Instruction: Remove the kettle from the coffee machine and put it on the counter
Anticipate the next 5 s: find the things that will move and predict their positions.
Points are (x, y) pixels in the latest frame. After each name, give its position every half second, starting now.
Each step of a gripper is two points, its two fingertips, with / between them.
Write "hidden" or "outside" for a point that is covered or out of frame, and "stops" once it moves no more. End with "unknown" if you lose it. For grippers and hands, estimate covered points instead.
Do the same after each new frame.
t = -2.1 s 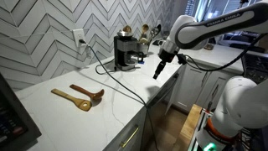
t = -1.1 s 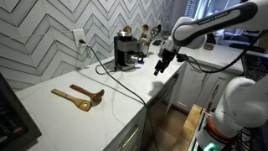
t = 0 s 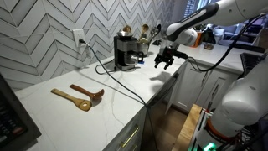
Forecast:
gripper: (164, 70)/(156, 68) (167, 71)/(157, 68) (164, 69)/(155, 64) (162, 68)/(154, 62) (162, 68)/(154, 62) (155, 64)/(149, 56) (149, 59)/(144, 52) (144, 58)/(140, 52) (141, 57)/(138, 51) (139, 57)/(137, 54) (139, 57)/(137, 54)

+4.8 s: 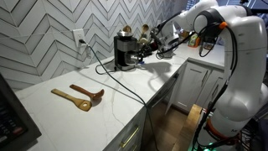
glass coffee carafe with black handle: (133, 58) (133, 58) (133, 58) (133, 58) (134, 59) (134, 59) (135, 59) (136, 60) (137, 61) (138, 62) (140, 65)
gripper: (139, 57)/(137, 54) (139, 57)/(138, 55) (139, 57)/(138, 55) (138, 57)/(138, 57) (139, 58)/(139, 58) (140, 58)/(140, 58) (141, 59)/(141, 59) (143, 61)/(143, 61) (144, 62)/(144, 62) (144, 62)/(144, 62) (146, 63)/(146, 63)

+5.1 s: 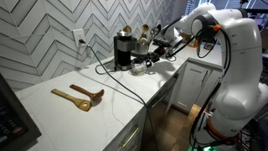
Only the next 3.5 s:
gripper: (146, 63)/(146, 63) (148, 66)/(148, 66) (151, 69)/(151, 69) (155, 70)/(150, 68) (159, 67)/(150, 64) (161, 66)/(152, 63) (161, 59)/(151, 56) (160, 52)/(149, 49)

